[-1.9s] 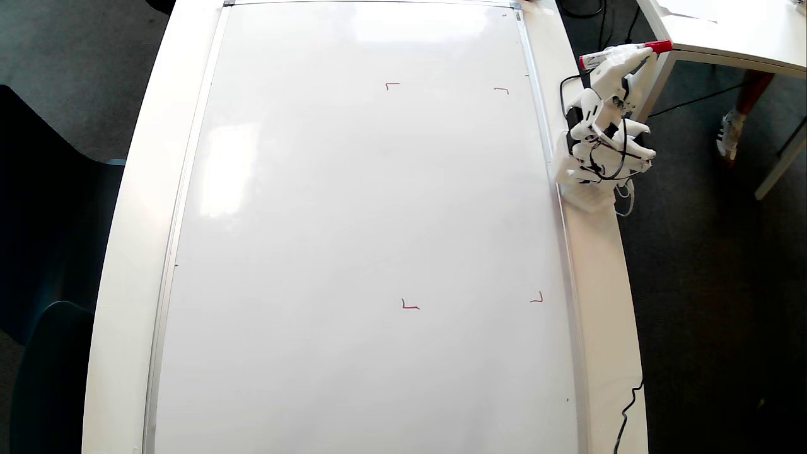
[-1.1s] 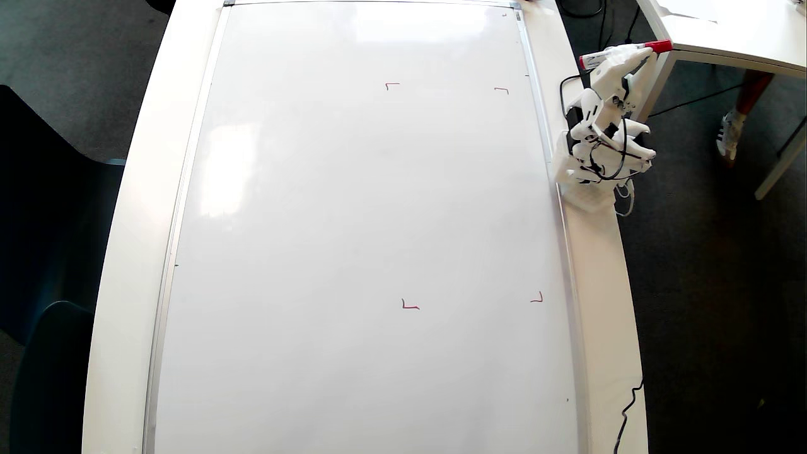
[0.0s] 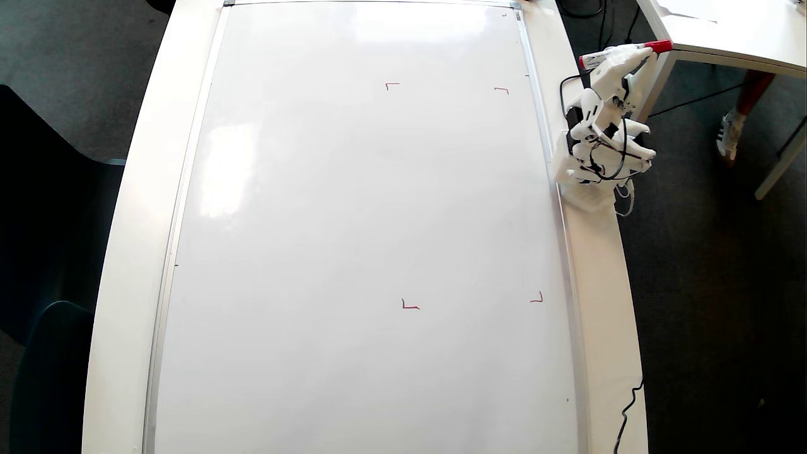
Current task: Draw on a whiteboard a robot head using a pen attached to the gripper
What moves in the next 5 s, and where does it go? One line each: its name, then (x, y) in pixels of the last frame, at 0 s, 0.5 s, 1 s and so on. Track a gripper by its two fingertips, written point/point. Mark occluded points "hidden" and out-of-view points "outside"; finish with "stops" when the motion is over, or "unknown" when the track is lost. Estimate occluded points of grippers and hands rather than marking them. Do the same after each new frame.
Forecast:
red whiteboard marker: (620, 55) (620, 55) (620, 55) (620, 55) (620, 55) (620, 55) (620, 55) (620, 55) (620, 55) (623, 46) (604, 10)
red marker cap: (658, 47) (658, 47) (658, 47) (658, 47) (658, 47) (658, 47) (689, 47) hidden (797, 26) (789, 13) (784, 3)
gripper: (651, 50)/(651, 50) (651, 50)/(651, 50) (651, 50)/(651, 50) (651, 50)/(651, 50) (651, 50)/(651, 50) (651, 50)/(651, 50) (651, 50)/(651, 50) (651, 50)/(651, 50) (651, 50)/(651, 50) (653, 49)/(653, 49) outside

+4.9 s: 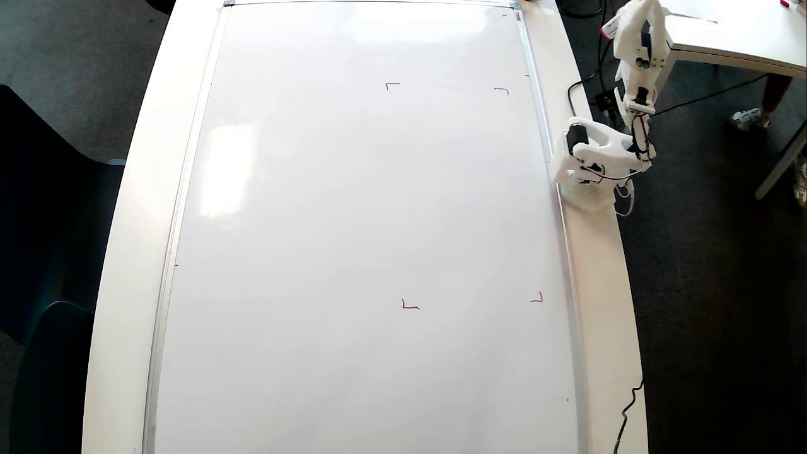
red whiteboard marker: (632, 10) (492, 11) (466, 78) (440, 145) (421, 182) (410, 198) (407, 204) (425, 206) (456, 198) (481, 190) (483, 170)
gripper: outside (466, 9)/(466, 9) (416, 137)/(416, 137) (423, 206)/(423, 206) (419, 224)/(419, 224) (415, 237)/(415, 237) (411, 245)/(411, 245) (435, 244)/(435, 244) (471, 233)/(471, 233) (498, 221)/(498, 221) (498, 206)/(498, 206)

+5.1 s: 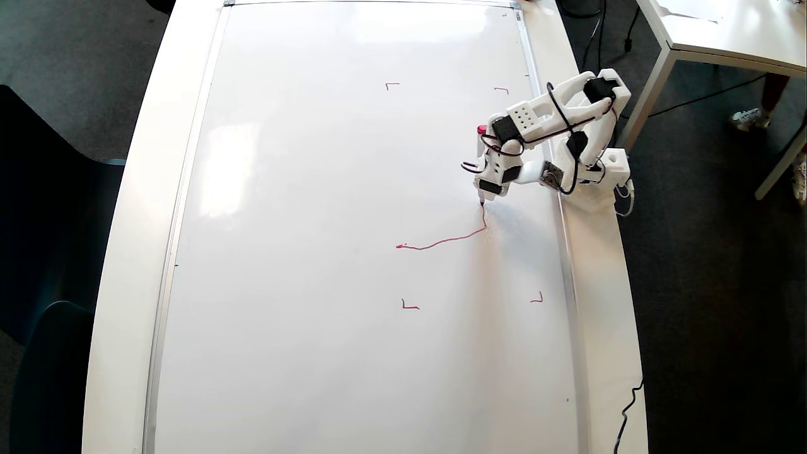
red whiteboard marker: (483, 165) (480, 120) (473, 92) (449, 73) (421, 88) (404, 120) (404, 168) (408, 199) (411, 177) (441, 155) (449, 169)
gripper: (496, 198)/(496, 198) (490, 155)/(490, 155) (490, 122)/(490, 122) (450, 103)/(450, 103) (418, 112)/(418, 112) (406, 157)/(406, 157) (411, 209)/(411, 209) (420, 243)/(420, 243) (418, 228)/(418, 228) (452, 184)/(452, 184) (464, 207)/(464, 207)

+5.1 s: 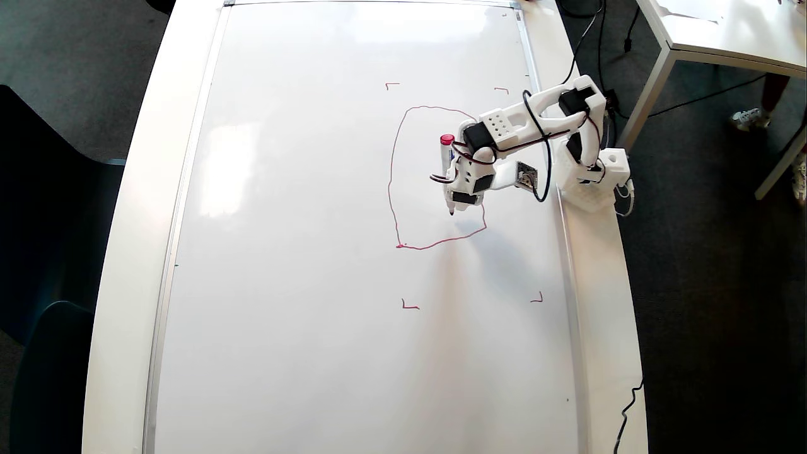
red whiteboard marker: (449, 174) (438, 183) (430, 186) (422, 179) (413, 170) (414, 167) (430, 176) (436, 183) (429, 184) (420, 163) (429, 109)
gripper: (463, 208)/(463, 208) (449, 217)/(449, 217) (441, 221)/(441, 221) (429, 225)/(429, 225) (421, 210)/(421, 210) (430, 199)/(430, 199) (447, 205)/(447, 205) (453, 217)/(453, 217) (439, 223)/(439, 223) (423, 205)/(423, 205) (433, 140)/(433, 140)

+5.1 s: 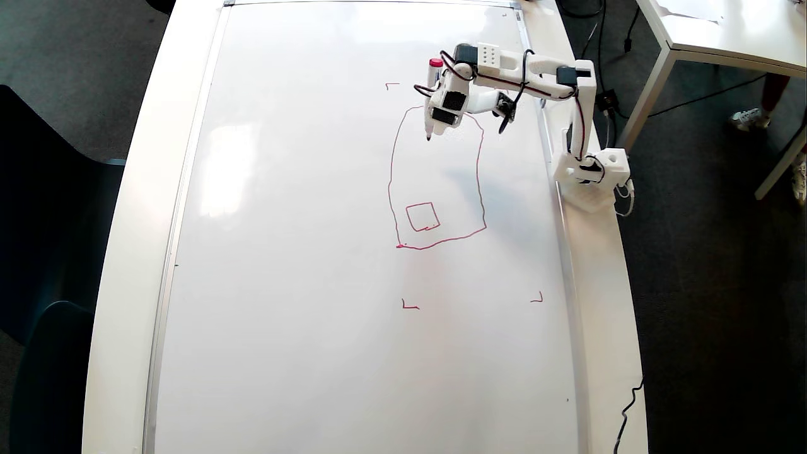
red whiteboard marker: (431, 98) (440, 106) (436, 111) (432, 116) (429, 111) (425, 102) (426, 97) (444, 101) (441, 111) (442, 116) (449, 116)
gripper: (438, 135)/(438, 135) (452, 140)/(452, 140) (443, 147)/(443, 147) (442, 150)/(442, 150) (422, 151)/(422, 151) (424, 141)/(424, 141) (428, 128)/(428, 128) (453, 134)/(453, 134) (450, 147)/(450, 147) (443, 149)/(443, 149) (466, 148)/(466, 148)

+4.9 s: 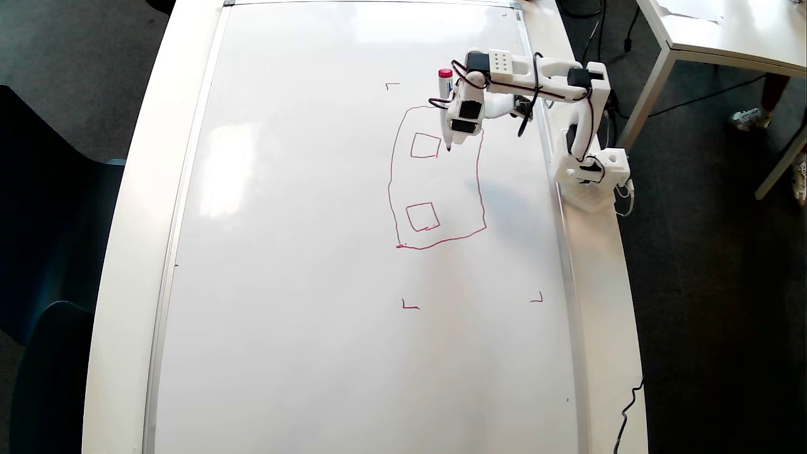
red whiteboard marker: (448, 110) (454, 141) (454, 148) (453, 150) (446, 153) (442, 135) (444, 130) (451, 133) (455, 136) (447, 136) (440, 136)
gripper: (460, 144)/(460, 144) (469, 174)/(469, 174) (468, 180)/(468, 180) (468, 183)/(468, 183) (452, 185)/(452, 185) (446, 166)/(446, 166) (450, 158)/(450, 158) (465, 158)/(465, 158) (472, 170)/(472, 170) (467, 177)/(467, 177) (447, 170)/(447, 170)

